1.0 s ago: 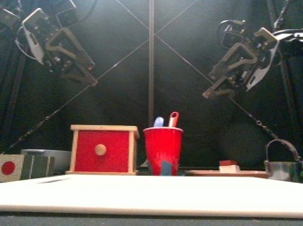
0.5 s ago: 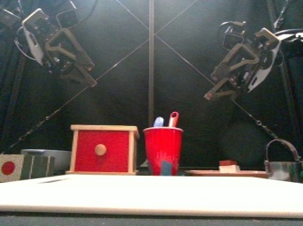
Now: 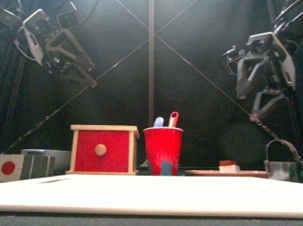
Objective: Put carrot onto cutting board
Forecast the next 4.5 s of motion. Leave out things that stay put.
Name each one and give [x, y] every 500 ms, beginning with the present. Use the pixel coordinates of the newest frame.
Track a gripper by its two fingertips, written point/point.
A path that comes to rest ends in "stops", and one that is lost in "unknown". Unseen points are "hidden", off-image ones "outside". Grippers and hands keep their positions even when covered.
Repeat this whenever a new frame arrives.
orange toy carrot: hidden hidden hidden hidden [245, 132] [181, 157] [188, 168] [186, 168] stops
left gripper: [92, 68]/[95, 85] [89, 75]/[92, 91] [90, 72]/[92, 88] [90, 70]/[92, 86] [89, 71]/[91, 87] [87, 75]/[89, 90] [87, 76]/[89, 91] [86, 77]/[88, 91] [85, 77]/[88, 91] [88, 66]/[92, 83]
right gripper: [240, 97]/[253, 118] outside outside outside [217, 128]/[251, 134] [159, 152]/[197, 160] [165, 170]/[204, 169] [157, 165]/[200, 169] [160, 141]/[197, 154] [177, 98]/[192, 116]

